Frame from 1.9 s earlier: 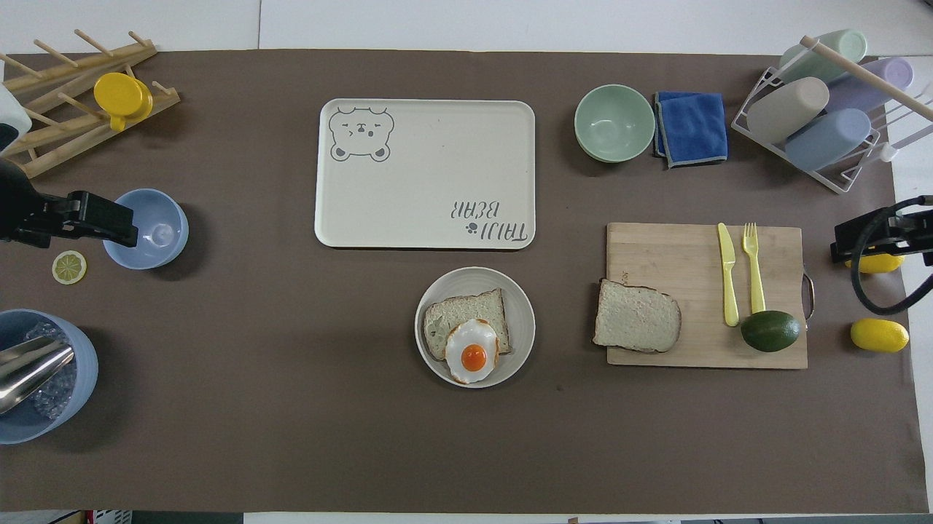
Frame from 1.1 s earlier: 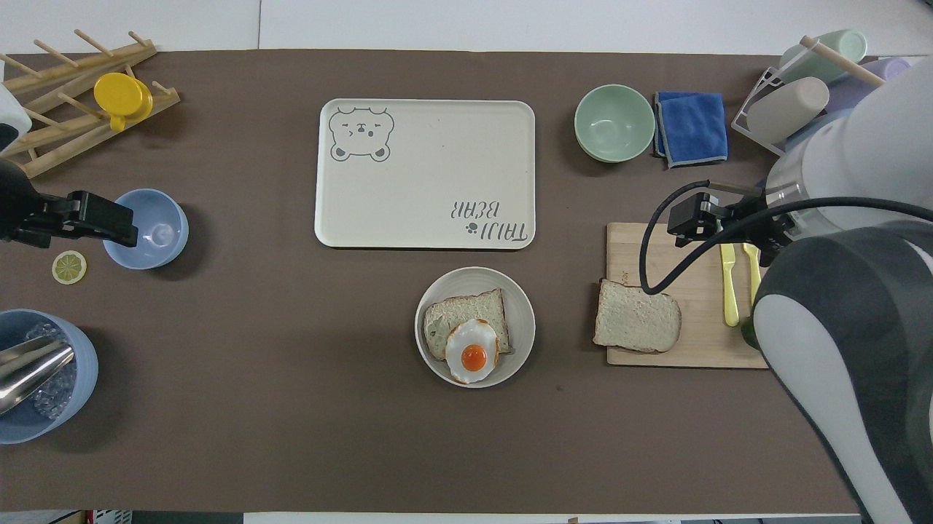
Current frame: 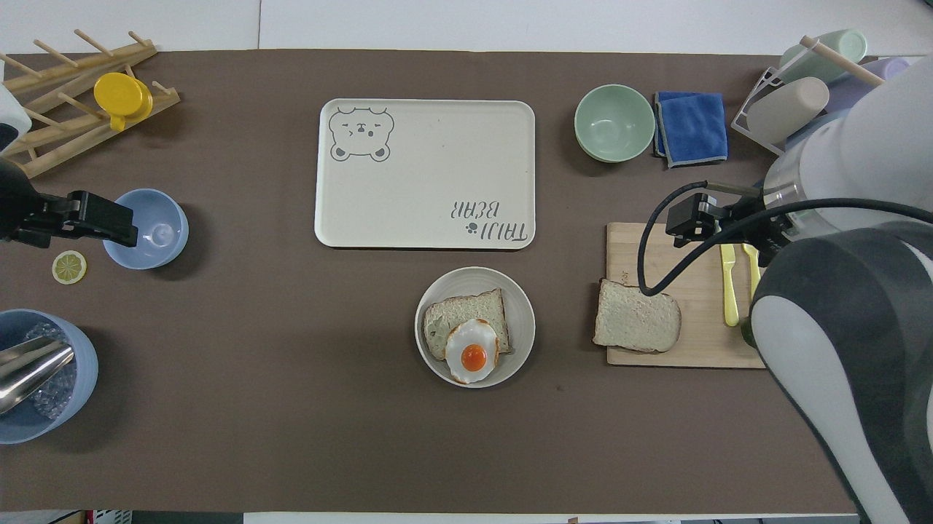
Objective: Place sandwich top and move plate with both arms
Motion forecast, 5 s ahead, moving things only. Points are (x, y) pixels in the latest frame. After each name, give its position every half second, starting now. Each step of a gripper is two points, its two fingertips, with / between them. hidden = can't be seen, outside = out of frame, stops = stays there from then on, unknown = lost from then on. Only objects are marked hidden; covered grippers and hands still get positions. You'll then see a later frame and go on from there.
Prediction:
plain bread slice: (637, 317) (637, 317) (637, 317) (637, 317) (637, 317) hidden (637, 317) (637, 317) (641, 317) (531, 316) (488, 323)
robot's right gripper: (757, 257)/(680, 239) (757, 257)/(680, 239) (757, 257)/(680, 239) (719, 262)/(643, 250) (641, 292)/(573, 293) (617, 305)/(562, 306) (632, 313)/(580, 312) (634, 317)/(587, 316) (618, 318)/(601, 318) (532, 314)/(527, 314) (487, 330)/(483, 331)

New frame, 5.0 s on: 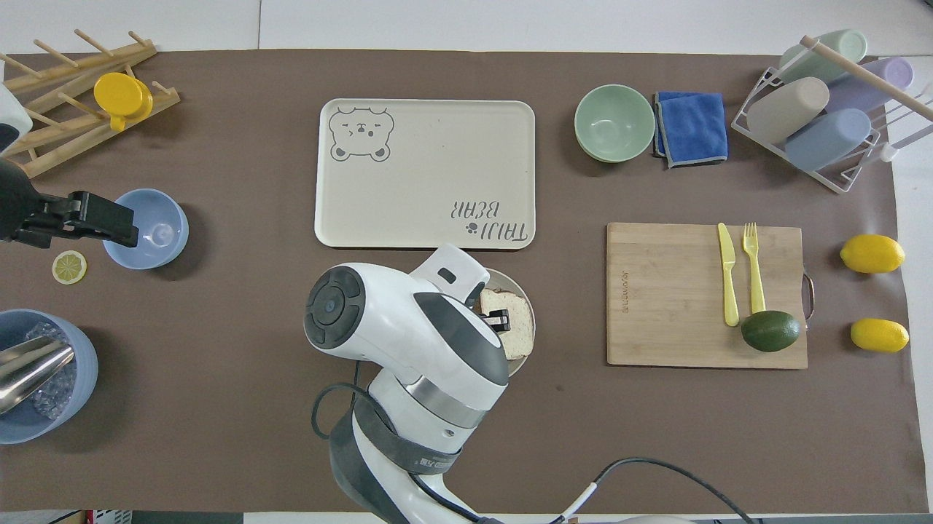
plain bread slice: (487, 323) (478, 326) (478, 321) (477, 319) (477, 319) (477, 319) (477, 319) (477, 319) (476, 319) (472, 318) (470, 310)
robot's left gripper: (128, 235)/(44, 237) (130, 241)/(47, 243) (137, 251)/(56, 253) (154, 258)/(76, 262) (323, 297)/(260, 301) (406, 309)/(353, 309) (423, 312)/(377, 312) (427, 315)/(388, 316) (423, 317)/(402, 318) (415, 319)/(412, 319) (415, 318)/(413, 319)
robot's right gripper: (487, 330)/(483, 330) (465, 336)/(461, 337) (468, 327)/(437, 334) (516, 283)/(453, 291) (698, 245)/(619, 235) (837, 253)/(746, 246) (932, 264)/(840, 256) outside/(874, 258) (919, 273)/(840, 269) stops

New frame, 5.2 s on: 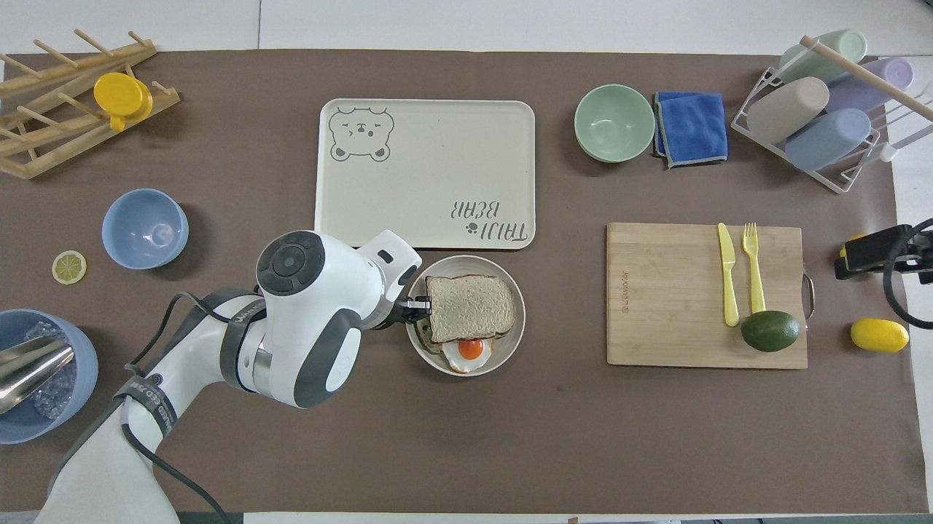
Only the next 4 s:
plain bread slice: (469, 307) (428, 239) (426, 188) (431, 162) stops
round white plate: (465, 316) (427, 251) (425, 198) (430, 173) stops
bread slice with fried egg: (459, 319) (422, 254) (423, 202) (427, 177) stops
robot's left gripper: (411, 313)/(408, 313) (365, 256)/(362, 256) (371, 199)/(369, 199) (373, 181)/(371, 181) (373, 175)/(359, 181) (279, 144)/(226, 164) (168, 177)/(92, 194) (134, 273)/(46, 284) (137, 249)/(52, 259)

